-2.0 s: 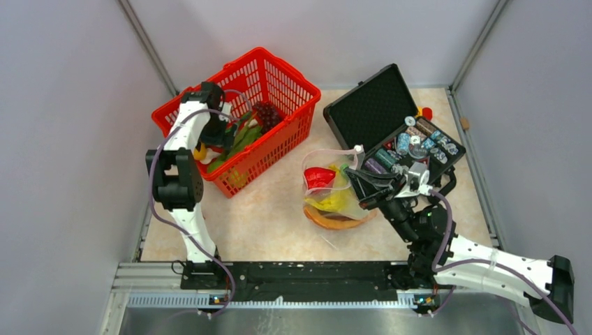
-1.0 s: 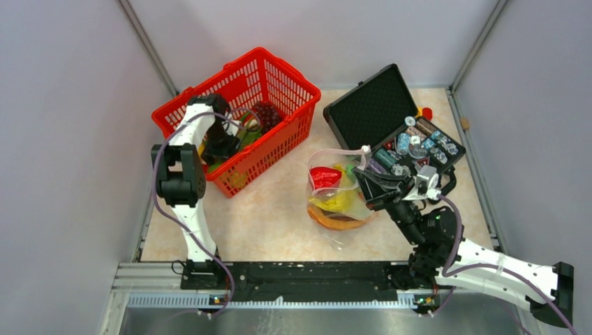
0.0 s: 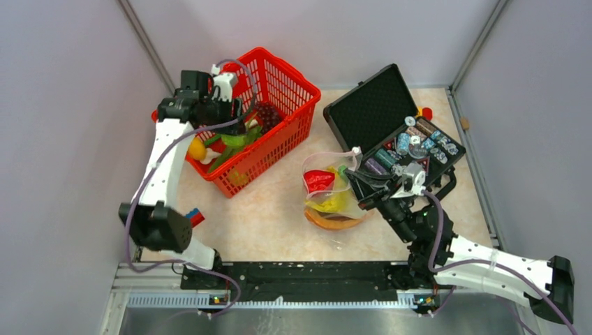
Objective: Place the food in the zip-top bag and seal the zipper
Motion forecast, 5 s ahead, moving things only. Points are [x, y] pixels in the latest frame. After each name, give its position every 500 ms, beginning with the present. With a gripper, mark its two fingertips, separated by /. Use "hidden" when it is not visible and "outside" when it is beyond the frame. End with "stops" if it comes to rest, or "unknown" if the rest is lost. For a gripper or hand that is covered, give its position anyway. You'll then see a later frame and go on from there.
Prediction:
clear zip-top bag: [334, 192] [331, 194] [332, 198] [334, 202] [340, 210] [344, 216] [343, 215] [347, 209] [345, 205] stops
round green fruit: [233, 138] [278, 147] [306, 161] [321, 179] [330, 190] [333, 192] [336, 190] [344, 192] [345, 188] stops
red bell pepper: [319, 180] [314, 183] [312, 187] [312, 193] [315, 197] [319, 204] [322, 211] [327, 209] [325, 204] [324, 200] [324, 199]
yellow-white napa cabbage: [334, 201] [331, 202] [332, 205] [335, 209] [342, 216] [347, 220] [349, 219] [350, 216] [348, 212] [344, 210] [342, 210]
long curved sausage: [335, 220] [332, 222] [332, 224] [336, 226] [343, 234] [348, 241] [348, 241] [354, 235] [351, 230] [345, 227] [344, 227]
robot's left gripper: [231, 128]/[245, 131] [270, 118]/[280, 125] [310, 147]/[316, 155] [320, 164]/[329, 172] [338, 175]/[344, 184] [336, 182]/[343, 196] [337, 194]/[341, 204] [346, 192]/[351, 202] [340, 186]/[351, 202] [329, 177]/[341, 197] [308, 158]/[327, 178]
robot's right gripper: [346, 169]/[346, 169] [338, 170]/[338, 170] [334, 169]/[334, 169] [332, 169]/[332, 169] [331, 170]/[331, 170] [342, 170]/[342, 170] [349, 173]/[349, 173] stops

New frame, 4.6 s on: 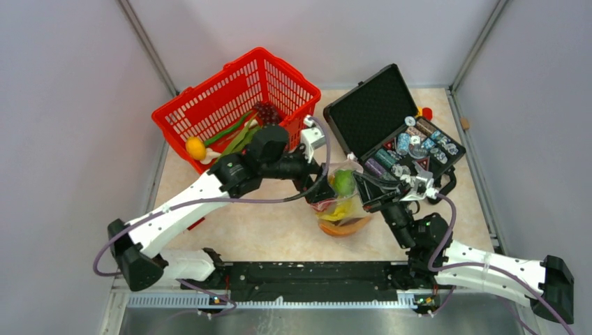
clear zip-top bag: [342, 201] [341, 202] [341, 202] [337, 197] [330, 191] [322, 187] [317, 185] [315, 183] stops
round green fruit: [343, 183] [342, 184] [342, 186] [343, 181] [338, 182] [328, 192] [321, 198] stops
red bell pepper: [325, 200] [323, 198] [322, 196] [319, 192] [312, 187] [302, 185] [296, 183] stops
yellow-white napa cabbage: [342, 209] [342, 210] [342, 211] [337, 207] [328, 198] [320, 189] [314, 183] [313, 182] stops
robot's left gripper: [324, 173]/[337, 194] [299, 165]/[321, 181] [307, 178]/[317, 183] [319, 182]/[319, 182] [316, 161]/[316, 161] [313, 156]/[313, 156] [310, 153]/[310, 153] stops
robot's right gripper: [355, 170]/[355, 170] [352, 171]/[352, 171] [350, 172]/[350, 172] [338, 180]/[344, 174] [352, 180]/[367, 161] [361, 184]/[377, 166] [333, 207]/[341, 185] [328, 196]/[337, 178] [327, 187]/[328, 184] [330, 185]/[332, 180] [329, 188]/[332, 180]

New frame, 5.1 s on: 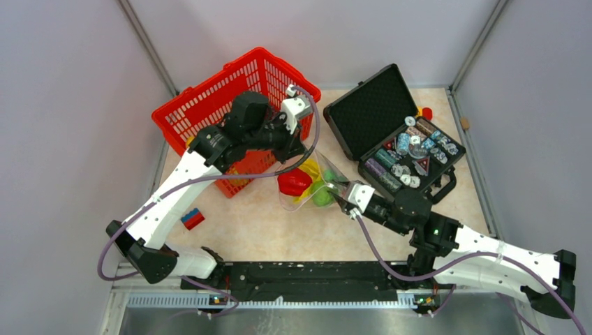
clear zip-top bag: [314, 180] [314, 180] [311, 180] [309, 187] [306, 190] [305, 190] [304, 190] stops
red bell pepper: [294, 182] [293, 180] [292, 180] [292, 194] [289, 198] [288, 197] stops
yellow-white napa cabbage: [312, 178] [311, 177] [309, 176] [311, 188] [311, 195] stops
robot's left gripper: [307, 150]/[307, 150] [308, 150]/[308, 150] [307, 149]/[307, 149] [296, 133]/[308, 155] [319, 149]/[322, 176] [326, 161]/[328, 175] [327, 170]/[327, 170] [322, 169]/[322, 170] [315, 172]/[316, 173] stops
robot's right gripper: [329, 188]/[332, 181] [330, 183]/[330, 182] [330, 182]/[330, 182] [333, 170]/[333, 170] [324, 170]/[324, 170] [323, 171]/[323, 171] [324, 170]/[324, 170] [324, 170]/[324, 170] [320, 173]/[321, 172] [317, 179]/[319, 171] [317, 175]/[317, 175]

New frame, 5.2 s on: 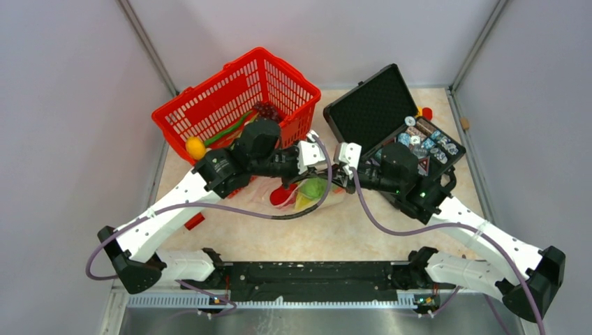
robot's left gripper: [317, 173]/[317, 174] [310, 176]/[311, 176] [311, 177]/[311, 178] [311, 177]/[311, 178] [311, 178]/[311, 178] [312, 178]/[312, 179] [314, 178]/[314, 179] [313, 178]/[313, 179] [304, 177]/[304, 177] stops
robot's right gripper: [318, 173]/[318, 173] [320, 173]/[320, 173] [321, 182]/[325, 169] [317, 188]/[324, 165] [317, 188]/[322, 166] [316, 190]/[322, 167] [315, 185]/[319, 168] [315, 175]/[315, 175] [315, 173]/[315, 173] [315, 178]/[318, 166] [311, 181]/[313, 167]

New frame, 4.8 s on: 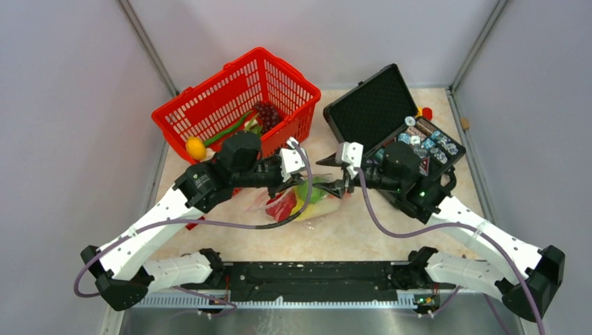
clear zip-top bag: [303, 198] [303, 197] [304, 196] [307, 195] [310, 194] [311, 195] [312, 195] [312, 196] [313, 196] [315, 195] [317, 193]
round green fruit: [310, 192] [310, 191] [311, 188] [315, 186] [318, 184] [320, 185] [320, 186] [321, 188] [322, 188] [325, 186] [326, 184]
red bell pepper: [281, 205] [280, 204] [281, 201] [282, 199] [284, 195] [287, 198] [287, 198] [287, 197] [288, 195] [292, 193] [294, 192]
orange carrot: [336, 192] [337, 193] [338, 194] [338, 195] [342, 196] [344, 196] [346, 195] [346, 195] [347, 195] [350, 195] [352, 195]
robot's left gripper: [304, 180]/[304, 181] [305, 179]/[305, 180] [304, 177]/[305, 177] [297, 176]/[297, 176] [291, 176]/[291, 176] [296, 179]/[297, 180] [297, 180]/[297, 180] [298, 180]/[298, 180] [298, 178]/[298, 179] [285, 180]/[286, 180] [270, 185]/[271, 186]
robot's right gripper: [313, 182]/[316, 164] [311, 175]/[311, 175] [316, 171]/[316, 171] [319, 168]/[319, 168] [325, 164]/[325, 164] [316, 171]/[323, 150] [312, 182]/[316, 154] [302, 183]/[302, 172] [303, 177]/[303, 177] [310, 171]/[310, 171] [312, 169]/[312, 169]

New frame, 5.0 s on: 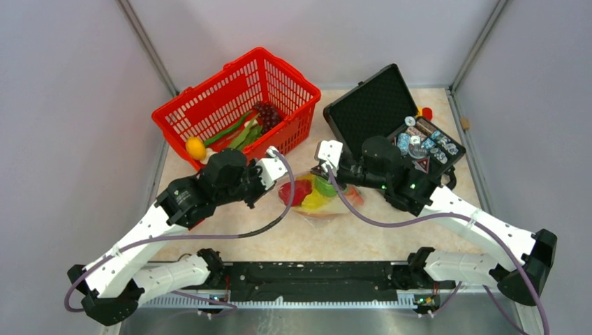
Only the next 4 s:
clear zip-top bag: [317, 193] [317, 195] [314, 202] [321, 245] [324, 217] [326, 202] stops
round green fruit: [326, 184] [326, 185] [332, 195] [351, 222] [329, 191] [336, 175] stops
red bell pepper: [294, 192] [294, 193] [296, 202] [304, 240] [300, 195] [302, 185] stops
yellow-white napa cabbage: [322, 201] [322, 202] [323, 210] [331, 249] [320, 219] [324, 201] stops
long curved sausage: hidden hidden hidden [317, 271] [324, 244] [330, 229] stops
orange carrot: [352, 195] [352, 196] [350, 203] [357, 246] [353, 232] [359, 211] stops
robot's left gripper: [271, 185]/[272, 186] [261, 185]/[264, 189] [230, 153]/[258, 175] [214, 144]/[246, 160] [224, 143]/[256, 159] [233, 143]/[263, 159] [238, 136]/[267, 145] [226, 137]/[255, 136] [216, 136]/[246, 129]
robot's right gripper: [312, 169]/[312, 169] [311, 170]/[311, 170] [315, 184]/[315, 184] [333, 201]/[333, 201] [310, 179]/[310, 179] [315, 156]/[335, 141] [343, 155]/[369, 150] [355, 159]/[380, 158] [360, 153]/[386, 153]

